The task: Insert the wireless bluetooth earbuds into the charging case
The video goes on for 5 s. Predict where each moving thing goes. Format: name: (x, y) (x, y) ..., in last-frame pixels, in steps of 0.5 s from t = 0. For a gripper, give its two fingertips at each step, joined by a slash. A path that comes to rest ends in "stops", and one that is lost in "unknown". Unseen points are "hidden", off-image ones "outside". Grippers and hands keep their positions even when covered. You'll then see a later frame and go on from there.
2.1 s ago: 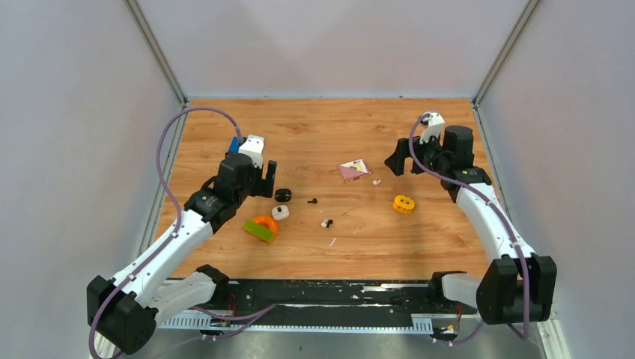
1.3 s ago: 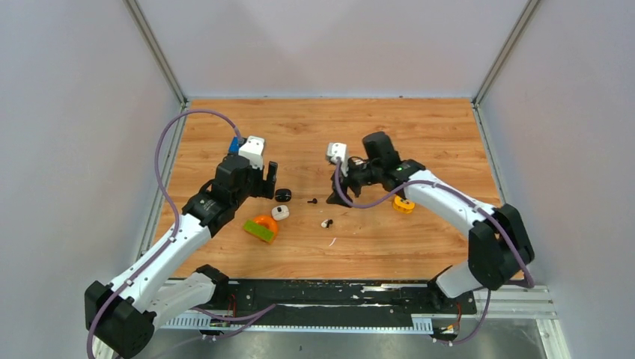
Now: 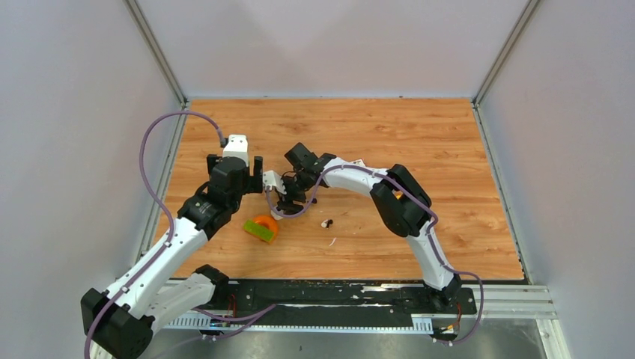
white charging case: (279, 212) (281, 219) (282, 236) (277, 247) hidden hidden hidden hidden (284, 251) (285, 252) hidden
robot's left gripper: (227, 173)/(255, 173) (227, 173)/(256, 173) (228, 172)/(256, 173) (228, 172)/(257, 173) (225, 171)/(253, 171) (222, 171)/(250, 170) (223, 171)/(252, 170) (226, 171)/(254, 171) (227, 171)/(255, 172) (229, 171)/(256, 172) (260, 176)/(283, 177)
robot's right gripper: (285, 215)/(281, 198) (289, 227)/(284, 212) (297, 245)/(291, 231) (295, 267)/(288, 255) (288, 257)/(277, 244) (283, 259)/(269, 248) (287, 261)/(272, 250) (294, 260)/(279, 248) (296, 256)/(284, 243) (293, 255)/(286, 244) (320, 219)/(318, 205)

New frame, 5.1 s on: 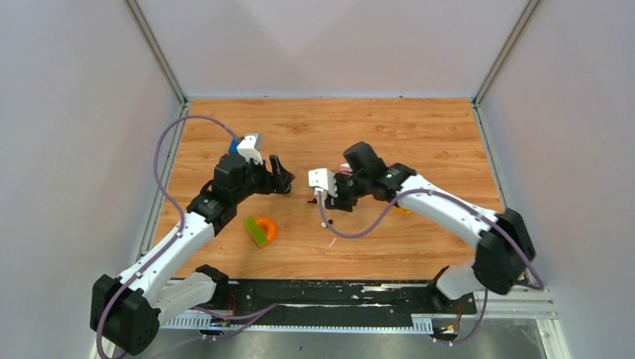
white charging case: hidden hidden (328, 203) (327, 205) (327, 204) (326, 210) (323, 222) stops
robot's left gripper: (272, 175)/(292, 176) (310, 195)/(317, 203) (321, 195)/(326, 201) (327, 196)/(331, 200) (330, 196)/(332, 198) (327, 218)/(329, 222) (326, 224)/(328, 230) (328, 224)/(329, 230) (328, 225)/(330, 231) stops
robot's right gripper: (327, 208)/(326, 194) (337, 198)/(339, 182) (331, 205)/(330, 189) (329, 205)/(329, 189) (330, 204)/(330, 188) (335, 204)/(335, 183) (334, 220)/(331, 205) (331, 230)/(328, 217) (330, 228)/(329, 220) stops

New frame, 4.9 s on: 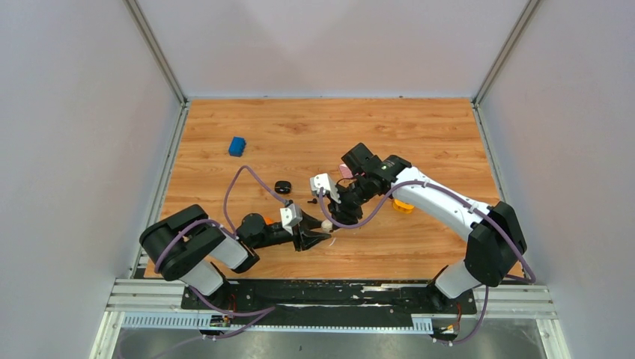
robot's right gripper: (333, 227)/(332, 221) (333, 228)/(332, 222) (334, 229)/(332, 222) (335, 232)/(333, 222) (334, 232)/(332, 221) (334, 225)/(332, 215) (342, 203)/(341, 193) (354, 191)/(355, 185) (342, 204)/(344, 199) (334, 202)/(337, 198) (332, 210)/(335, 205)

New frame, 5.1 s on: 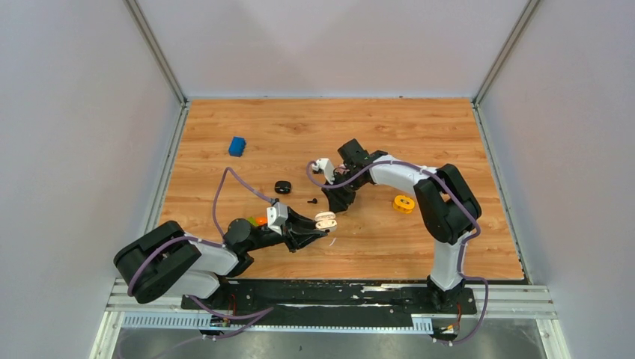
robot's right gripper: (331, 212)/(333, 206) (330, 217)/(332, 209) (339, 205)/(341, 199) (334, 205)/(337, 198) (330, 214)/(333, 206) (327, 220)/(329, 211) (329, 222)/(331, 213) (334, 229)/(336, 221) (327, 218)/(327, 209) (324, 223)/(323, 213) (323, 228)/(321, 219)

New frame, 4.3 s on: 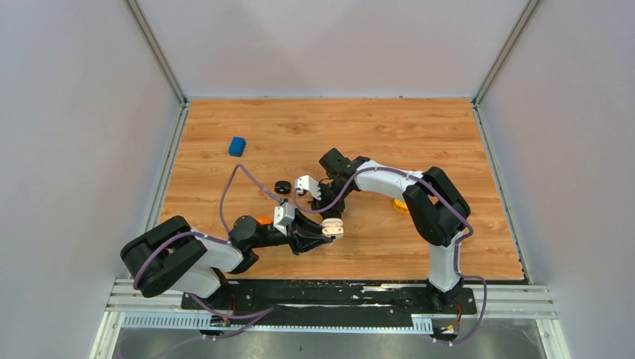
white charging case: (332, 227) (333, 228) (334, 230) (308, 214) (277, 196) (258, 187) (259, 189) (265, 190) (275, 192) (282, 193) (286, 196)
robot's left gripper: (333, 233)/(333, 238) (333, 233)/(333, 239) (334, 235)/(334, 241) (335, 235)/(335, 241) (290, 203)/(293, 208) (262, 195)/(267, 197) (264, 196)/(269, 198) (264, 196)/(270, 199) (275, 200)/(280, 203) (283, 200)/(288, 203) (289, 204)/(294, 207)
robot's right gripper: (325, 222)/(324, 212) (322, 228)/(320, 218) (324, 226)/(323, 221) (339, 218)/(339, 213) (340, 211)/(339, 203) (327, 243)/(321, 232) (324, 237)/(318, 228) (321, 233)/(317, 228) (336, 208)/(337, 203) (345, 204)/(351, 199) (348, 195)/(349, 194)

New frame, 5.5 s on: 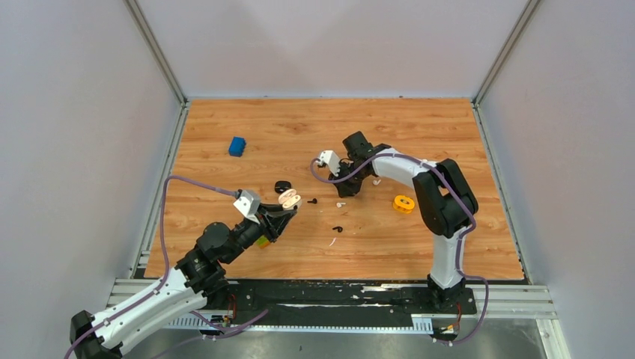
robot's right gripper: (340, 197)/(341, 194) (344, 207)/(345, 204) (343, 213)/(344, 208) (338, 211)/(343, 204) (336, 208)/(342, 201) (334, 208)/(340, 202) (335, 208)/(339, 203) (336, 208)/(339, 203) (338, 207)/(340, 203) stops

